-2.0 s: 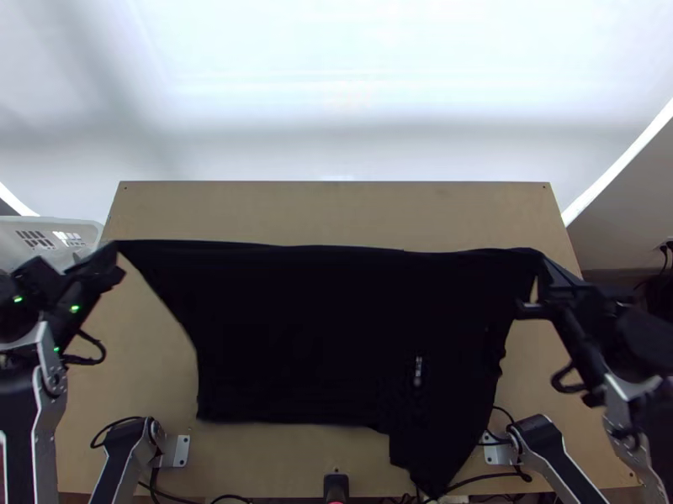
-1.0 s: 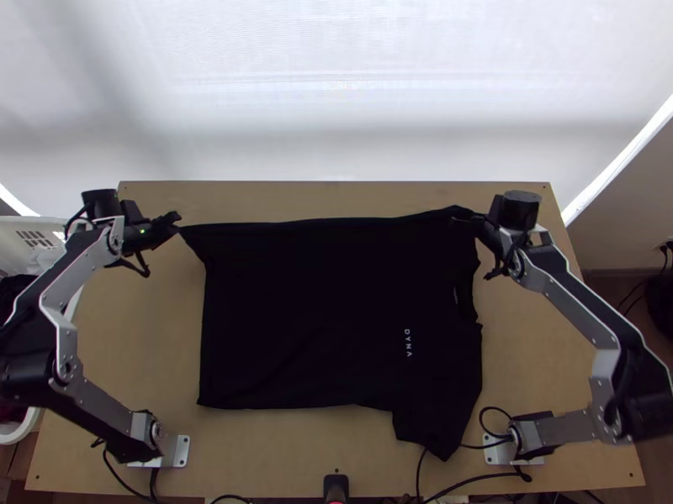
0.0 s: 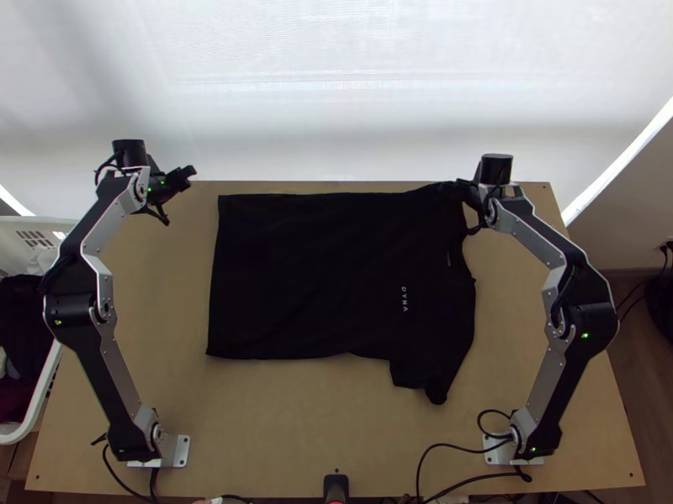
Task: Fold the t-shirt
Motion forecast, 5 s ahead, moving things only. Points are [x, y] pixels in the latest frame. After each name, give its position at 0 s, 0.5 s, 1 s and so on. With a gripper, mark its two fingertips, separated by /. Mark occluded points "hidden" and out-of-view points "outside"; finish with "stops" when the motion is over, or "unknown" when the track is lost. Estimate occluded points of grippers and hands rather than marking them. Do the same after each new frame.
robot's left gripper: [185, 183]/[185, 183] [165, 175]/[165, 175] [164, 196]/[164, 196] [162, 201]/[162, 201] [162, 201]/[162, 201] [164, 211]/[164, 211] [177, 269]/[177, 269] [195, 338]/[195, 338] [204, 346]/[204, 346] [214, 355]/[214, 355] [213, 350]/[213, 350]
robot's right gripper: [466, 183]/[466, 183] [492, 180]/[492, 180] [494, 271]/[494, 271] [485, 324]/[485, 324] [474, 329]/[474, 329] [466, 332]/[466, 332] [467, 327]/[467, 327] stops

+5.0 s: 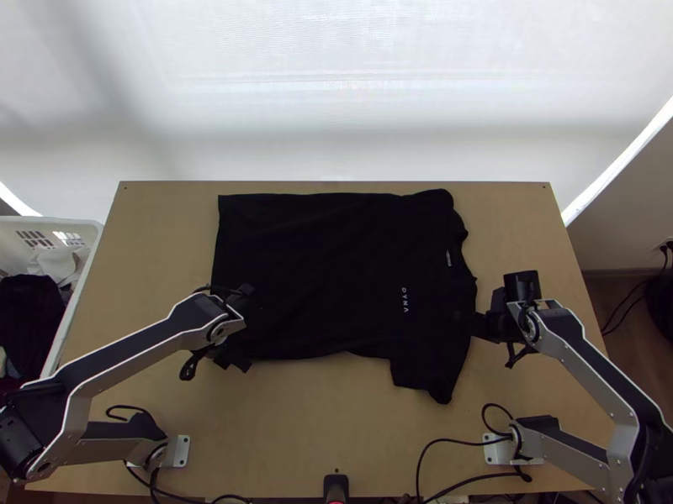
black t-shirt: [344, 280] [344, 280] [344, 280] [346, 277] [345, 259] [342, 218] [339, 173] [335, 152] [328, 231] [320, 310] [328, 318]
robot's left gripper: [213, 350]/[213, 350] [211, 347]/[211, 347] [211, 342]/[211, 342] [199, 318]/[199, 318] [173, 278]/[210, 272] [136, 206]/[166, 186] [91, 115]/[117, 86] [48, 38]/outside outside outside [114, 221]/[118, 217]
robot's right gripper: [467, 325]/[467, 325] [467, 324]/[467, 324] [468, 323]/[468, 323] [471, 320]/[471, 320] [481, 285]/[481, 285] [521, 200]/[521, 200] [547, 89]/[547, 89] outside outside outside [537, 252]/[537, 252]

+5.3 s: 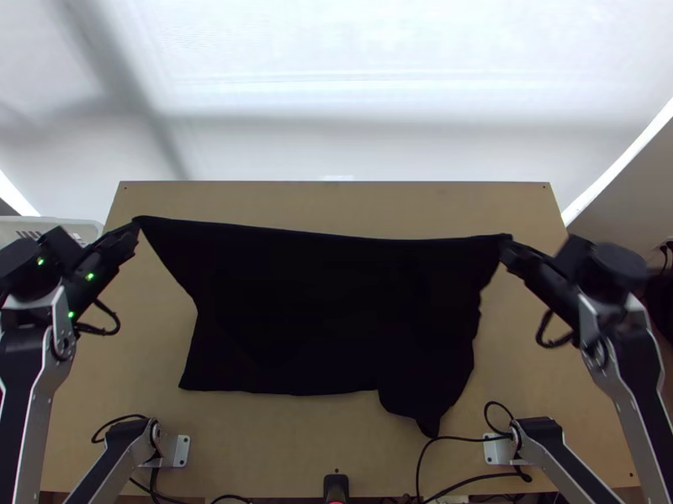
black t-shirt: [335, 313] [334, 309] [336, 300] [337, 292] [338, 292] [338, 297] [339, 302] stops
robot's left gripper: [127, 229]/[154, 210] [159, 227]/[186, 207] [177, 215]/[203, 196] [183, 200]/[209, 181] [189, 209]/[217, 192] [190, 232]/[215, 220] [186, 248]/[216, 236] [188, 252]/[213, 242] [204, 261]/[204, 261] [190, 248]/[190, 248] [188, 292]/[188, 292]
robot's right gripper: [499, 236]/[499, 236] [478, 223]/[478, 223] [468, 212]/[468, 212] [462, 198]/[462, 198] [462, 194]/[462, 194] [464, 215]/[464, 215] [465, 236]/[465, 236] [466, 249]/[466, 249] [468, 256]/[468, 256] [484, 266]/[484, 266] [487, 334]/[487, 334]

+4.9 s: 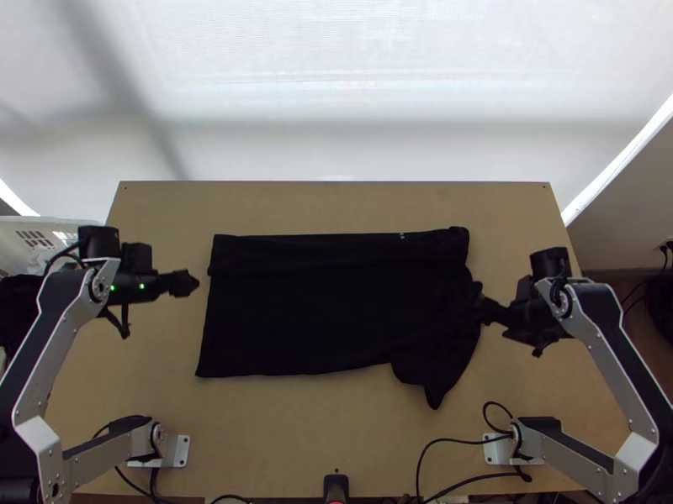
black t-shirt: [339, 306] [339, 306] [339, 306] [339, 306] [339, 306] [339, 306] [339, 305] [339, 305] [341, 303] [346, 295] [350, 285]
robot's left gripper: [187, 283]/[187, 283] [190, 298]/[190, 298] [189, 300]/[189, 300] [184, 336]/[184, 336] [190, 365]/[190, 365] [197, 365]/[197, 365] [200, 377]/[200, 377] [203, 371]/[203, 371] [199, 364]/[199, 364] [197, 347]/[197, 347] [203, 309]/[203, 309]
robot's right gripper: [488, 325]/[488, 325] [480, 360]/[480, 360] [469, 357]/[469, 357] [460, 351]/[460, 351] [461, 347]/[461, 347] [462, 347]/[462, 347] [463, 345]/[463, 345] [464, 345]/[464, 345] [469, 346]/[469, 346] [484, 340]/[484, 340] [488, 312]/[488, 312]

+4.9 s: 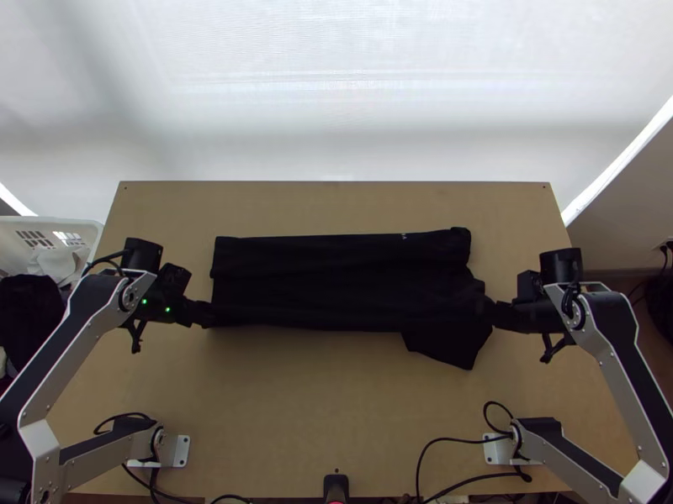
black t-shirt: [350, 287] [348, 280] [346, 269] [345, 266] [344, 262] [344, 262] [344, 262] [344, 262] [344, 262] [337, 262] [305, 262]
robot's left gripper: [202, 312]/[202, 312] [203, 288]/[203, 288] [206, 258]/[206, 258] [213, 242]/[213, 242] [218, 233]/[218, 233] [196, 236]/[196, 236] [204, 256]/[204, 256] [207, 257]/[207, 257] [222, 261]/[222, 261] [231, 263]/[231, 263] [175, 266]/[175, 266]
robot's right gripper: [488, 316]/[488, 316] [484, 301]/[484, 301] [479, 262]/[479, 262] [463, 230]/[463, 230] [458, 224]/[458, 224] [475, 195]/[475, 195] [480, 177]/[480, 177] [484, 174]/[484, 174] stops

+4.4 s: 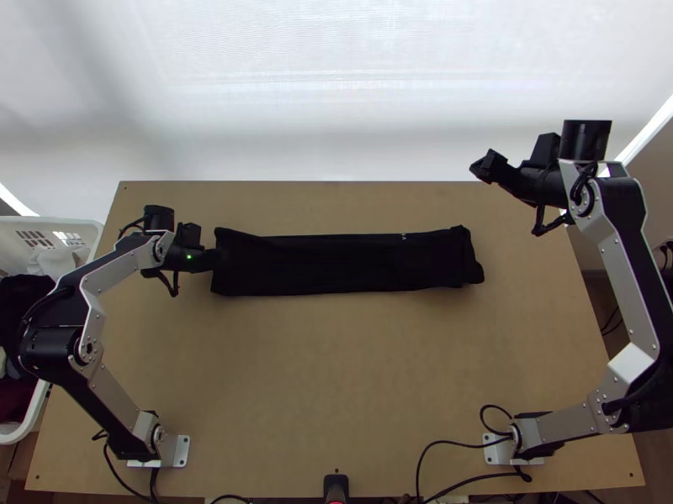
black t-shirt: [344, 262] [312, 262] [280, 261] [309, 259] [331, 258] [338, 259] [340, 260] stops
robot's left gripper: [231, 263]/[231, 263] [187, 262]/[187, 262] [178, 241]/[178, 241] [264, 221]/[264, 221] [317, 226]/[317, 226] [360, 237]/[360, 237] [382, 234]/[382, 234] [357, 195]/[357, 195] [328, 174]/[328, 174] [316, 171]/[316, 171] [313, 169]/[313, 169]
robot's right gripper: [485, 171]/[485, 171] [486, 174]/[486, 174] [485, 177]/[485, 177] [491, 174]/[491, 174] [492, 178]/[492, 178] [491, 184]/[491, 184] [487, 188]/[487, 188] [439, 211]/[439, 211] [394, 231]/[394, 231] [390, 244]/[390, 244] [398, 250]/[398, 250]

